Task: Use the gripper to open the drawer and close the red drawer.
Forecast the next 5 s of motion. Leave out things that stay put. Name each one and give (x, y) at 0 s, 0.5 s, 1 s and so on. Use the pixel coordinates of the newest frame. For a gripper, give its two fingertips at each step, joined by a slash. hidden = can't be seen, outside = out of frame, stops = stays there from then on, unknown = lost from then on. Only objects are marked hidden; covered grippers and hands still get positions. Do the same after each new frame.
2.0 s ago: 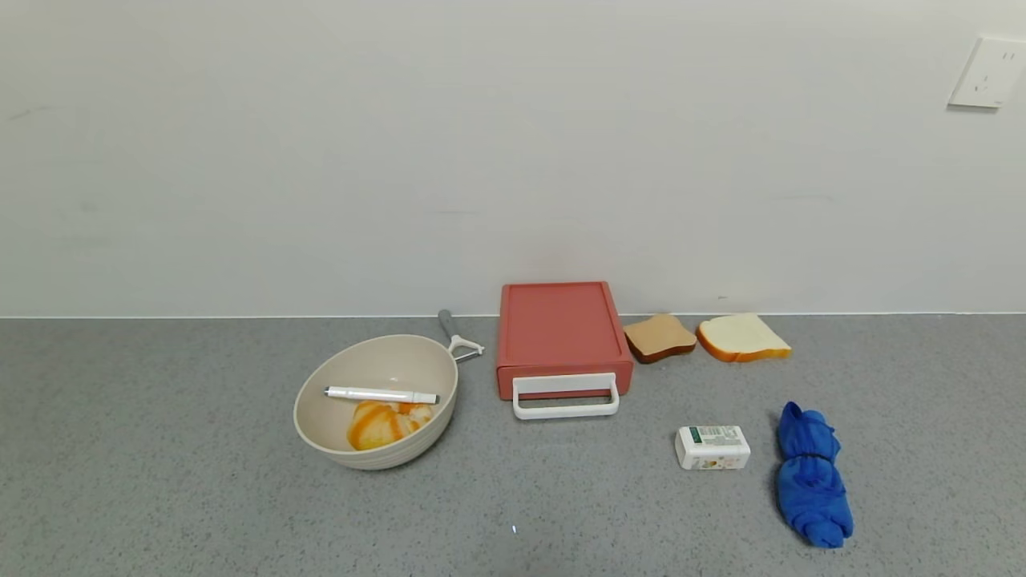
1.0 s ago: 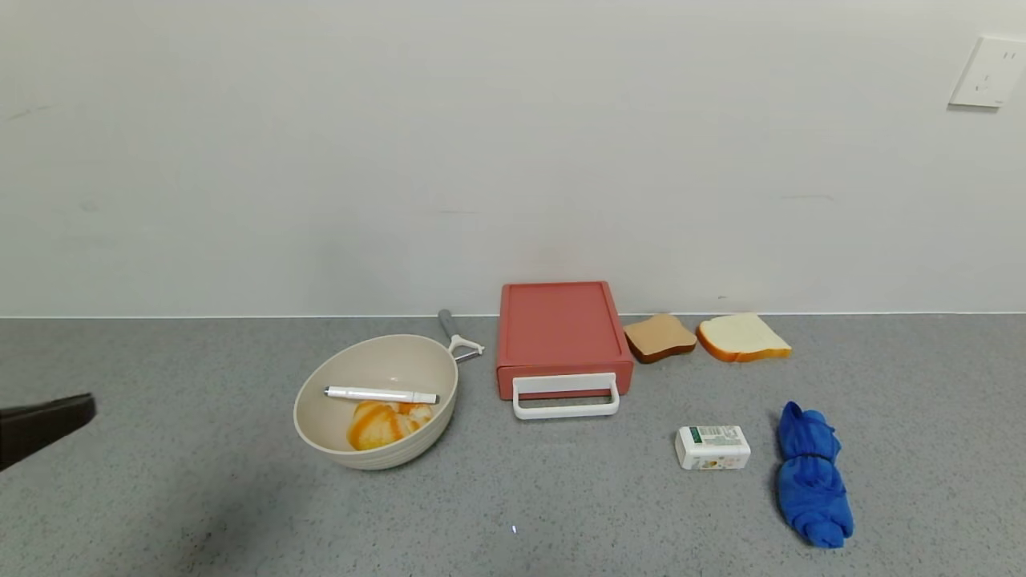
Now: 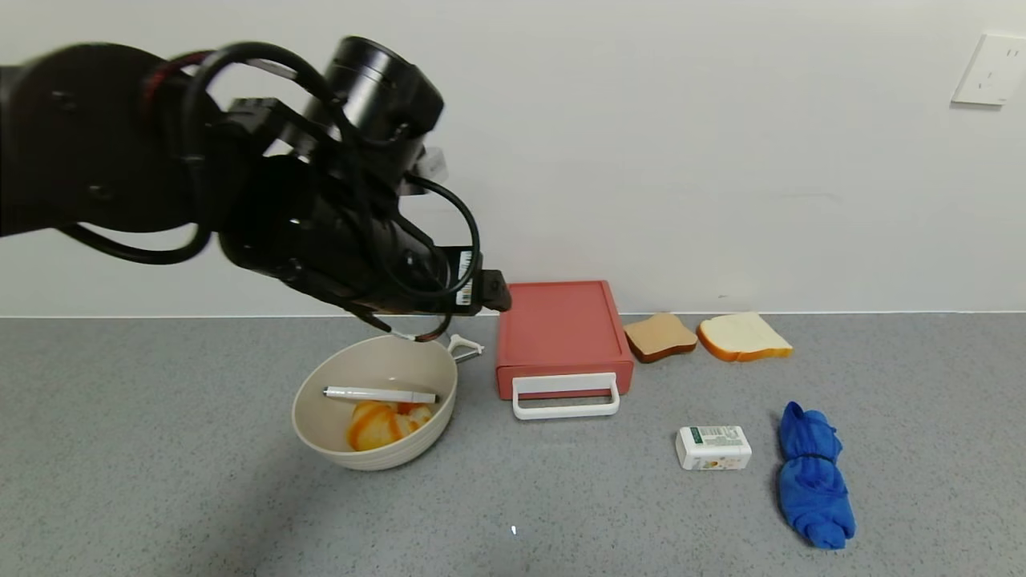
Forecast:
red drawer with white handle: (563, 348) (563, 348) (563, 348) (563, 348) (563, 348) (563, 348) (563, 348) (563, 349) (563, 351) (564, 360) (566, 373)
robot's left gripper: (422, 307)/(511, 309) (497, 353)/(579, 358) (516, 380)/(592, 379) (525, 391)/(596, 384) (529, 400)/(599, 395) (532, 394)/(601, 391) (534, 397)/(602, 396) (534, 400)/(601, 399) (530, 409)/(598, 409) (529, 424)/(599, 423) (528, 447)/(601, 446)

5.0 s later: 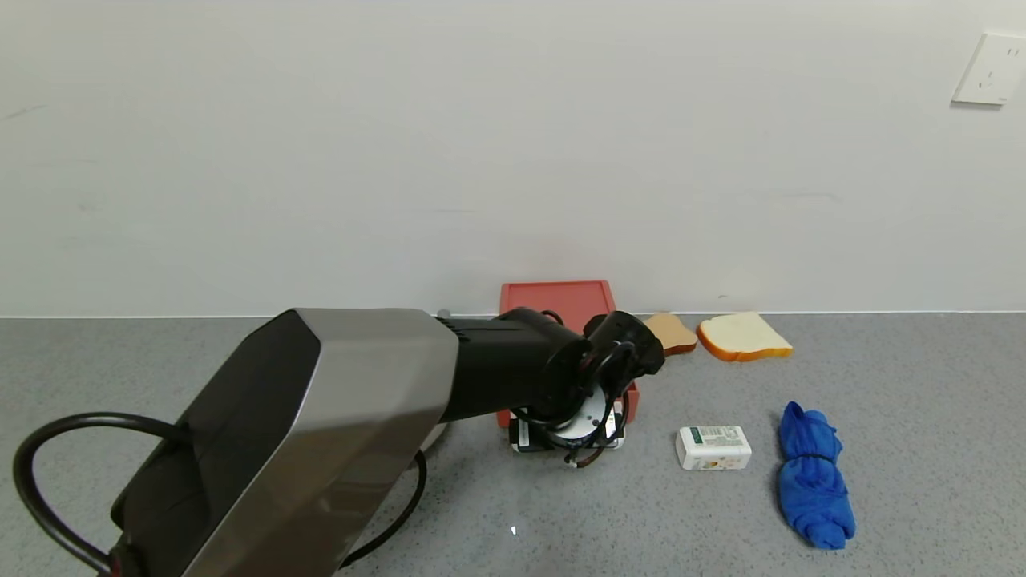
red drawer with white handle: (566, 373) (567, 390) (568, 406) (569, 423) (571, 435) stops
robot's left gripper: (528, 447)/(601, 446) (529, 472)/(606, 470) (529, 496)/(610, 496) (528, 514)/(611, 515) (526, 525)/(612, 526) (528, 511)/(616, 510) (503, 486)/(602, 493) (491, 434)/(600, 449) (442, 392)/(539, 402) (387, 374)/(476, 376) (381, 371)/(469, 370)

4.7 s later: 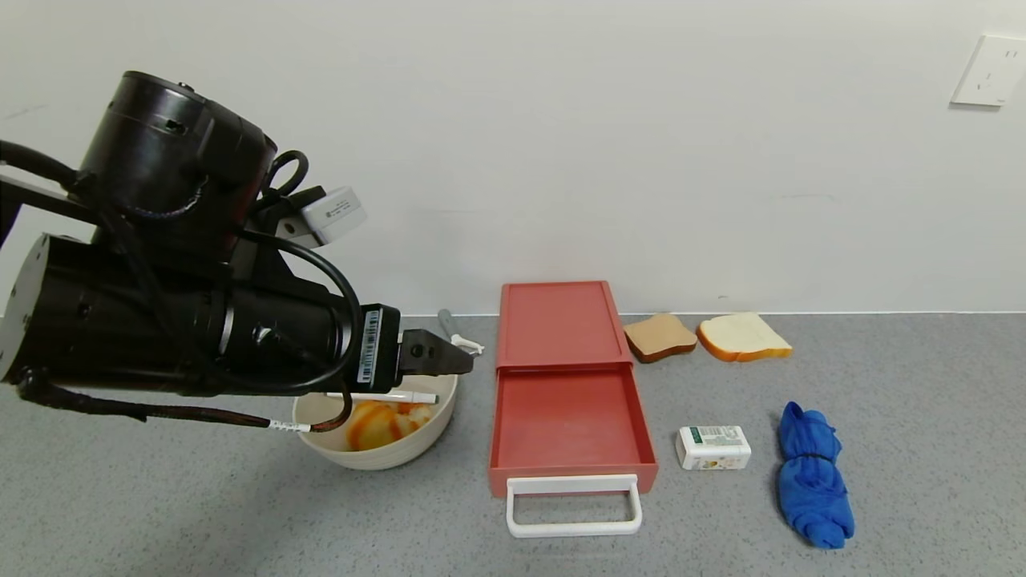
robot's left gripper: (383, 372)/(471, 372) (380, 371)/(468, 369) (380, 371)/(468, 369) (390, 347)/(486, 335) (437, 379)/(539, 364) (485, 439)/(587, 437) (511, 480)/(609, 481) (521, 505)/(616, 508) (527, 514)/(619, 515) (526, 546)/(620, 544) (532, 561)/(624, 561)

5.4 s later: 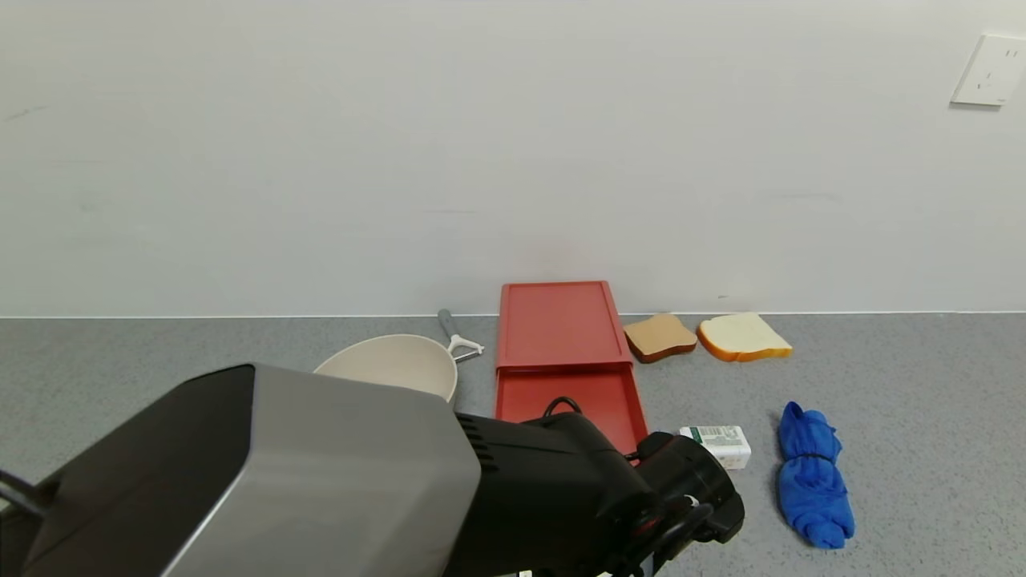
red drawer with white handle: (571, 436) (571, 436) (570, 423) (569, 410) (567, 396) (566, 377) (564, 360) (563, 354) stops
robot's left gripper: (524, 551)/(614, 554) (533, 542)/(620, 542) (531, 530)/(617, 531) (535, 505)/(618, 508) (534, 477)/(613, 482) (533, 453)/(608, 458) (533, 435)/(604, 440) (532, 423)/(601, 430) (527, 419)/(596, 425) (525, 418)/(595, 425) (512, 397)/(592, 411)

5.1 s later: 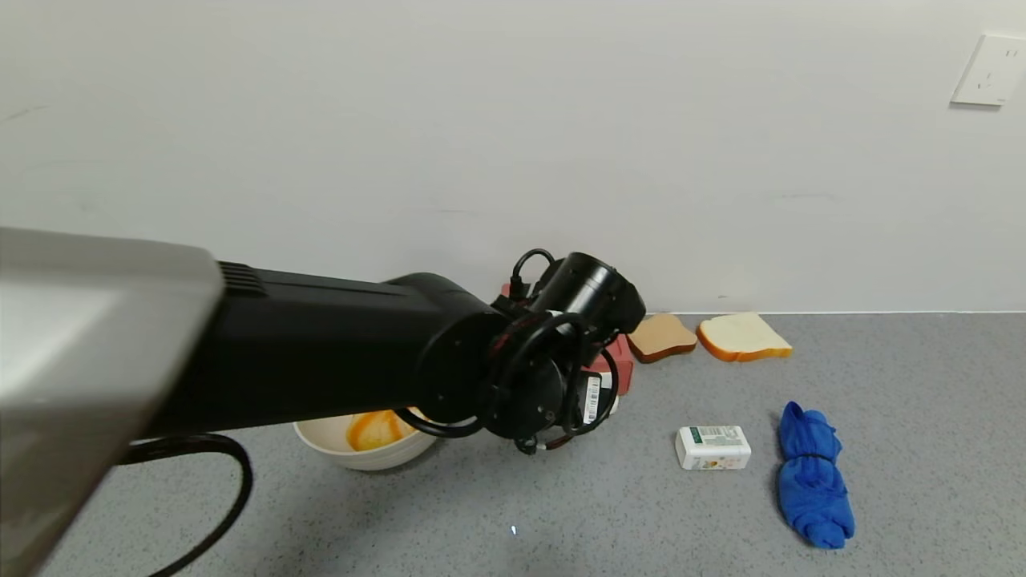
robot's left gripper: (510, 392)/(592, 406) (470, 333)/(564, 353) (323, 321)/(410, 352) (125, 352)/(208, 390) outside/(22, 442) outside outside outside outside outside outside

